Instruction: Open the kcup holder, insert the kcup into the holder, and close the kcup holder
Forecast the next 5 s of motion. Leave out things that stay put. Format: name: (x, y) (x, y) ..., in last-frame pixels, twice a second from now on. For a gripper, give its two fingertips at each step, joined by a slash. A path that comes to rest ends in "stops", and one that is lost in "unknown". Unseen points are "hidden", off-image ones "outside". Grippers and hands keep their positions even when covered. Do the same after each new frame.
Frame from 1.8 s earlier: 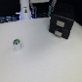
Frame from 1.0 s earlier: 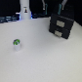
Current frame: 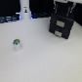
black k-cup holder drawer with silver handle: (62, 22) (62, 22) (62, 22) (62, 22) (62, 22) (61, 23) (61, 24) (60, 26) (60, 28) (60, 29) (59, 30)
robot gripper with teal finger pads: (56, 13)/(67, 16) (56, 17)/(67, 20) (55, 21)/(66, 25) (55, 25)/(65, 28) (56, 25)/(64, 28) (55, 28)/(64, 30) (54, 30)/(63, 33) (53, 33)/(62, 36) (53, 35)/(62, 39) (52, 38)/(61, 43) (51, 40)/(61, 44)

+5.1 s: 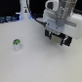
robot gripper with teal finger pads: (51, 40)/(61, 45) (46, 38)/(56, 45) (42, 36)/(51, 46) (38, 34)/(46, 46) (33, 34)/(37, 46) (28, 35)/(28, 47) (23, 36)/(23, 48) (21, 37)/(20, 49) (18, 38)/(17, 50) (17, 38)/(16, 50) (17, 38)/(17, 49)

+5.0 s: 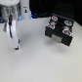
white k-cup with green lid: (17, 45) (17, 45) (17, 45) (17, 45) (17, 45) (18, 42) (20, 34) (28, 20) (35, 13) (42, 12) (47, 12)
robot gripper with teal finger pads: (17, 38)/(17, 49) (18, 37)/(17, 48) (18, 41)/(17, 52) (18, 42)/(18, 53) (18, 43)/(17, 50) (18, 40)/(18, 47) (20, 32)/(20, 38) (27, 19)/(29, 24) (34, 13)/(38, 16) (40, 12)/(45, 15) (45, 12)/(51, 15)

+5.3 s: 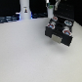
white k-cup with green lid: (50, 12) (54, 12) (57, 13) (60, 13) (61, 16) (60, 19) (60, 19) (61, 19) (61, 19) (61, 20) (62, 22)
robot gripper with teal finger pads: (48, 12)/(54, 15) (51, 12)/(57, 15) (54, 13)/(60, 15) (56, 13)/(63, 16) (57, 16)/(64, 19) (57, 18)/(64, 21) (57, 18)/(64, 21) (57, 18)/(64, 21) (57, 19)/(64, 22) (58, 20)/(65, 22) (58, 21)/(66, 24)

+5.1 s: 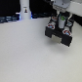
white k-cup with green lid: (62, 22) (62, 19) (61, 20) (61, 22) (60, 24) (60, 26) (60, 26) (60, 26) (60, 26) (60, 26) hidden
robot gripper with teal finger pads: (58, 21)/(66, 24) (58, 18)/(65, 21) (58, 19)/(65, 22) (57, 21)/(64, 24) (57, 23)/(64, 26) (56, 23)/(66, 27) (57, 21)/(69, 25) (54, 19)/(68, 23) (49, 26)/(63, 31) (47, 33)/(61, 39) (49, 40)/(63, 44)

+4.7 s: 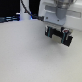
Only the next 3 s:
black k-cup holder drawer with silver handle: (59, 30) (59, 30) (60, 29) (60, 27) (61, 24) (62, 22) (62, 22)
robot gripper with teal finger pads: (48, 37)/(63, 43) (50, 42)/(63, 44) (52, 40)/(64, 41) (54, 37)/(65, 37) (57, 32)/(66, 31) (58, 28)/(67, 27) (59, 26)/(67, 24)

